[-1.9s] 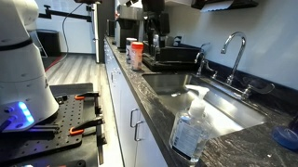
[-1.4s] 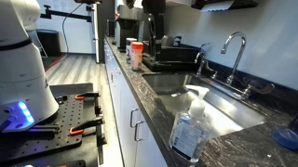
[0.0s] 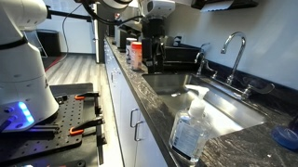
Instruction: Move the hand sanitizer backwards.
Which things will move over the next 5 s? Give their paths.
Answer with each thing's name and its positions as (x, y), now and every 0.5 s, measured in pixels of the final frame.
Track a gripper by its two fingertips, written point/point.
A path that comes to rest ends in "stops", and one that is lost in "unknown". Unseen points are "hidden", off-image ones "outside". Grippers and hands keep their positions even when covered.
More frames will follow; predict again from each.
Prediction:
clear hand sanitizer pump bottle: (191, 128) (191, 128) (191, 128) (191, 128) (191, 128) (191, 128) (193, 127) (196, 125) (198, 124) (193, 119) (191, 117)
gripper: (152, 73)/(161, 71) (155, 74)/(165, 73) (157, 85)/(173, 82) (155, 100)/(176, 97) (165, 104)/(185, 99) (168, 113)/(189, 108) (172, 121)/(191, 115) (181, 126)/(195, 121) (193, 125)/(201, 122) (184, 122)/(196, 119) (182, 117)/(195, 116)

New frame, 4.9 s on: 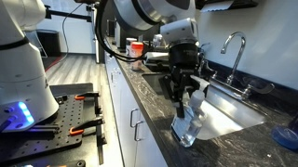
clear hand sanitizer pump bottle: (191, 116) (192, 117) (198, 114) (212, 110) (230, 116) (233, 118) (238, 117) (242, 118) (242, 119) (242, 122) (241, 123)
gripper: (181, 118)/(194, 117) (182, 118)/(195, 117) (187, 114)/(204, 114) (199, 108)/(219, 109) (218, 114)/(239, 115) (221, 119)/(237, 118) (229, 118)/(243, 116) (234, 119)/(246, 116) (234, 121)/(245, 118) (234, 124)/(245, 120) (233, 125)/(244, 122)

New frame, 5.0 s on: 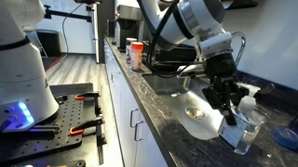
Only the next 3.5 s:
gripper: (233, 125)/(244, 122) (229, 125)/(247, 119) (226, 120)/(250, 113) (215, 100)/(234, 93) (190, 84)/(205, 80) (174, 74)/(183, 72) (172, 66)/(173, 65) (175, 62)/(171, 61)

